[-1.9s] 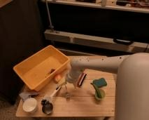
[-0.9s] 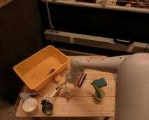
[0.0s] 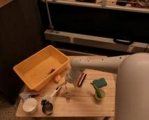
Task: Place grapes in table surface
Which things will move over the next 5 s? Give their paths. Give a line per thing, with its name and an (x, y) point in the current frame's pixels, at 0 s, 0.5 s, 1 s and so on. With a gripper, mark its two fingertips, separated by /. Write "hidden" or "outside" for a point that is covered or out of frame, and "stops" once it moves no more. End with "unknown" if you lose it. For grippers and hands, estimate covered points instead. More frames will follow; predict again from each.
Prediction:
robot's right gripper: (59, 86)/(73, 86) (57, 83)/(72, 82) (53, 73)/(70, 68) (43, 59)/(60, 52) (44, 59)/(60, 52) (44, 56)/(57, 47) (45, 60)/(57, 51) (41, 67)/(54, 58) (42, 70)/(56, 62) (43, 71)/(56, 64) (44, 73)/(56, 65)

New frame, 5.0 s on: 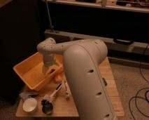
robot's right gripper: (44, 73)/(56, 65) (44, 74)/(56, 66) (43, 77)/(55, 69) (45, 79)/(55, 72) (47, 73)/(50, 71) (48, 64)/(48, 63) (47, 57)/(51, 55) (46, 63)/(56, 57) (48, 70)/(57, 64) (48, 73)/(56, 67) (48, 75)/(56, 68)

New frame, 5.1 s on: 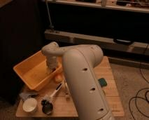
bunch of dark red grapes: (52, 71) (52, 71) (51, 72) (50, 71) (50, 66) (50, 58) (56, 55) (69, 57) (81, 59) (88, 62) (88, 65)
robot's right gripper: (48, 76)/(56, 69) (49, 77)/(55, 71) (51, 74)/(52, 73) (50, 71)/(51, 70) (49, 63)/(49, 63) (49, 55)/(50, 55) (56, 52)/(56, 52) (69, 53)/(70, 53) (81, 55)/(82, 55) (88, 58)/(89, 58) (85, 62)/(91, 62)

